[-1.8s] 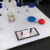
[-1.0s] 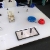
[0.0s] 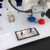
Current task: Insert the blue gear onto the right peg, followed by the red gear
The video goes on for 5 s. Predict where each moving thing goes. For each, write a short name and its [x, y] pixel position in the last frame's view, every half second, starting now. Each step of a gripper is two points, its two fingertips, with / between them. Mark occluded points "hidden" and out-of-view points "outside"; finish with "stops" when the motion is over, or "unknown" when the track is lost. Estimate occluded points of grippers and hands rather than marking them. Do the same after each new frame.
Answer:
blue gear: [32, 19] [32, 19] [32, 19] [32, 19] [32, 19] [33, 19] [35, 17] [37, 15] [37, 18] [36, 22] [35, 24]
robot gripper: [31, 19]/[42, 17] [29, 21]/[41, 19] [28, 19]/[39, 17] [27, 20]/[39, 18] [27, 22]/[38, 20] [29, 21]/[37, 20] [31, 19]/[40, 17] [32, 17]/[41, 16] [31, 20]/[42, 18] [31, 25]/[42, 23] [29, 27]/[40, 25]

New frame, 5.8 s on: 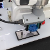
blue gear: [33, 28] [33, 28] [32, 27] [32, 28] [31, 30] [31, 32] stops
robot gripper: [27, 31]/[39, 28] [27, 31]/[38, 29] [26, 31]/[38, 28] [26, 31]/[37, 29] [26, 33]/[37, 31] [26, 35]/[37, 33] [25, 32]/[40, 29] [26, 25]/[41, 23] [28, 21]/[41, 18] [29, 19]/[42, 17] [31, 21]/[44, 18]

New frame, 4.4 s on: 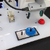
red gear: [42, 22] [42, 22] [42, 22] [42, 22] [42, 22] [42, 22] [42, 22] [42, 22] [42, 22] [42, 21] [43, 19]
robot gripper: [28, 18]/[41, 16] [31, 21]/[44, 18] [31, 21]/[44, 19] [36, 21]/[49, 18] [36, 22]/[48, 20] [35, 23]/[47, 21] [35, 24]/[47, 22] [35, 24]/[47, 22] [36, 24]/[46, 22] [38, 23]/[45, 22] [40, 21]/[47, 20]

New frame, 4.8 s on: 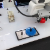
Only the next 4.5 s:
red gear: [43, 20] [44, 17] [41, 18] [39, 21] [36, 25] [34, 27] [33, 27] [33, 27] [32, 28] [31, 30]
robot gripper: [39, 22]/[46, 21] [40, 19]/[48, 18] [37, 20]/[45, 18] [34, 23]/[42, 22] [31, 27]/[40, 25] [29, 30]/[38, 28] [29, 30]/[37, 28] [28, 30]/[37, 28] [28, 30]/[36, 29] [27, 32]/[35, 30]

